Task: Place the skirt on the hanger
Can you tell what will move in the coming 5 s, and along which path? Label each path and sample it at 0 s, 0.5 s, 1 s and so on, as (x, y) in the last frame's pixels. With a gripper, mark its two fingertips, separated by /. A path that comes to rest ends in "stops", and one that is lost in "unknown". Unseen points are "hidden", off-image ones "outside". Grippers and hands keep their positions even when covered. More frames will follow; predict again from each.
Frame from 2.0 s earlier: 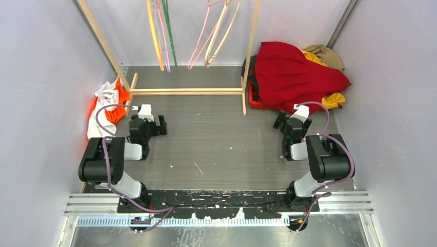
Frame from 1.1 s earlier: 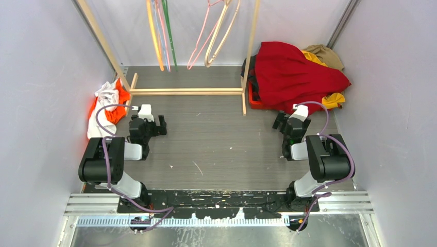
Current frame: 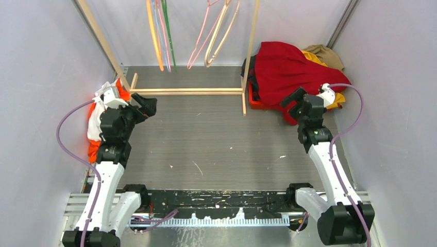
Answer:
red skirt: (295, 79) (295, 79) (295, 79) (295, 79) (283, 85) (237, 125) (234, 128) (234, 128) (234, 128) (234, 127) (230, 124)
robot's left gripper: (138, 106)/(154, 99) (149, 117)/(162, 107) (162, 123)/(178, 116) (166, 124)/(182, 119) (165, 126)/(181, 121) (161, 125)/(177, 120) (164, 133)/(180, 130) (192, 155)/(208, 159) (200, 161)/(216, 164) (200, 157)/(213, 159) (202, 150)/(202, 150)
robot's right gripper: (285, 99)/(301, 111) (288, 81)/(304, 93) (297, 88)/(310, 100) (294, 96)/(295, 97) (262, 97)/(262, 97) (202, 148)/(212, 145) (232, 139)/(250, 139) (260, 144)/(277, 151) (265, 142)/(280, 151) (263, 144)/(275, 151) (264, 146)/(264, 146)

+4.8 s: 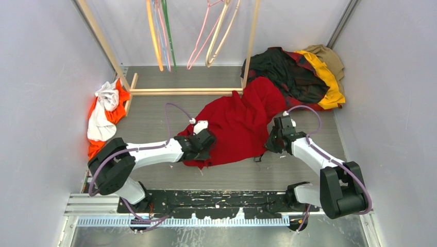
red skirt: (234, 125) (224, 121) (214, 117) (204, 113) (200, 132) stops
robot's left gripper: (204, 153)/(205, 153) (194, 139)/(195, 139) (167, 93)/(167, 93) (164, 118)/(165, 118) (179, 162)/(180, 162) stops
robot's right gripper: (265, 147)/(267, 148) (258, 129)/(259, 130) (237, 86)/(237, 86) (232, 106)/(232, 106) (233, 152)/(242, 154) (221, 84)/(237, 84) (208, 53)/(225, 54) (223, 46)/(239, 48) (220, 23)/(240, 27) (207, 33)/(223, 36) (219, 32)/(231, 35)

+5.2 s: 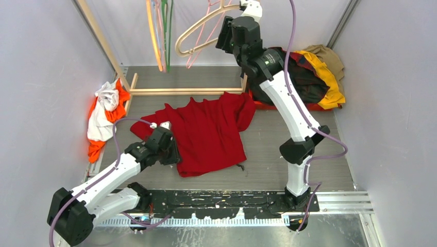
beige hanger: (221, 25) (225, 23) (221, 22) (226, 22) (233, 22) (231, 22) (228, 22) (242, 42) (250, 100) (244, 145) (245, 148)
pink wire hanger: (207, 29) (206, 27) (205, 27) (211, 29) (212, 29) (211, 30) (210, 31) (216, 30) (209, 30) stops
robot's left gripper: (177, 160)/(181, 159) (178, 159)/(181, 158) (178, 158)/(181, 158) (178, 158)/(181, 158) (178, 158)/(181, 158) (178, 158)/(181, 158) (179, 156)/(182, 156) (179, 156)/(182, 156) (182, 150)/(185, 149) (184, 148)/(187, 148) (182, 175)/(187, 177)
robot's right gripper: (219, 36)/(233, 39) (213, 16)/(233, 22) (207, 31)/(222, 35) (219, 32)/(229, 34) (233, 32)/(235, 32) (233, 32)/(234, 32) (225, 34)/(227, 33) (243, 45)/(245, 45) (252, 116)/(253, 116) (256, 159)/(258, 158) (258, 158)/(259, 157)

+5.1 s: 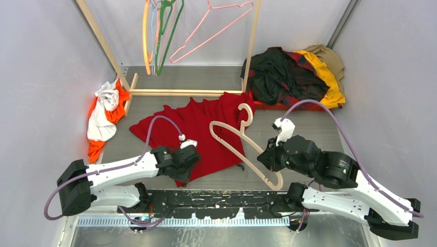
beige hanger: (245, 149) (247, 150) (251, 148) (258, 144) (261, 142) (261, 144) (259, 147) (258, 156) (257, 164) (256, 170) (247, 174)
robot's left gripper: (181, 177)/(187, 178) (182, 176)/(186, 177) (185, 173)/(185, 173) (197, 168)/(202, 171) (208, 169)/(212, 172) (211, 166)/(213, 167) (207, 159)/(207, 160) (204, 145)/(205, 145) (208, 155)/(209, 155) (208, 152)/(209, 152) (208, 141)/(208, 142)
robot's right gripper: (258, 157)/(259, 157) (260, 159)/(261, 159) (260, 160)/(261, 159) (268, 152)/(269, 151) (271, 151)/(273, 150) (270, 152)/(271, 152) (269, 154)/(270, 154) (269, 165)/(271, 164) (273, 170)/(274, 170) (272, 176)/(274, 175) (264, 179)/(266, 178)

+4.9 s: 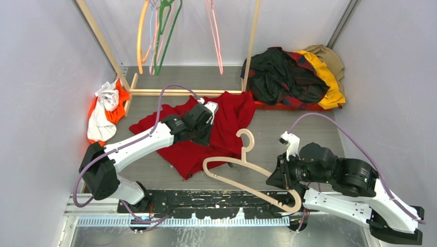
red skirt: (195, 132) (195, 131) (197, 129) (200, 128) (195, 125) (188, 122) (183, 132) (180, 140) (177, 140) (177, 139) (182, 132)
beige hanger: (250, 177) (234, 160) (221, 150) (208, 139) (197, 133) (187, 127) (180, 135) (177, 140) (176, 139) (175, 139) (175, 134)
robot's left gripper: (208, 142)/(208, 142) (208, 141)/(208, 141) (210, 136)/(210, 136) (212, 138)/(212, 138) (203, 135)/(211, 137) (175, 117)/(184, 119) (159, 116)/(180, 116) (146, 123)/(169, 121) (148, 126)/(171, 122) (161, 120)/(171, 119) (169, 118)/(176, 116)
robot's right gripper: (266, 181)/(267, 181) (251, 169)/(252, 168) (235, 158)/(236, 158) (218, 153)/(220, 153) (205, 142)/(207, 141) (204, 142)/(205, 141) (200, 158)/(201, 157) (200, 158)/(202, 157) (199, 158)/(201, 157) (199, 159)/(200, 158) (196, 156)/(197, 155)

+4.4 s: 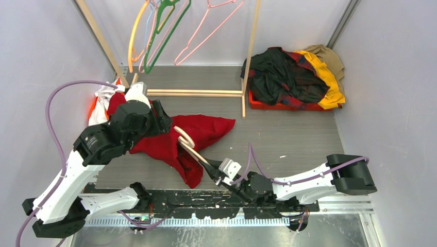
red skirt: (176, 140) (182, 133) (187, 126) (192, 120) (194, 120) (196, 119) (198, 119) (199, 119) (199, 118) (203, 120) (206, 121)
beige hanger: (175, 139) (175, 135) (176, 130) (176, 127) (178, 127) (179, 126) (180, 126) (179, 126) (179, 124) (184, 122) (190, 121)
robot's left gripper: (158, 121)/(171, 119) (168, 118)/(175, 116) (177, 119)/(178, 118) (179, 118)/(180, 118) (182, 126)/(183, 125) (183, 116)/(184, 116) (185, 114)/(187, 114) (187, 114)/(188, 114) (187, 112)/(188, 112) (188, 104)/(189, 104) (188, 99)/(190, 99)
robot's right gripper: (199, 159)/(200, 158) (196, 157)/(197, 155) (193, 154)/(194, 153) (190, 158)/(194, 152) (203, 156)/(206, 152) (207, 179)/(211, 173) (202, 174)/(207, 167) (200, 169)/(206, 162) (199, 159)/(199, 159) (203, 170)/(203, 170) (206, 180)/(206, 180)

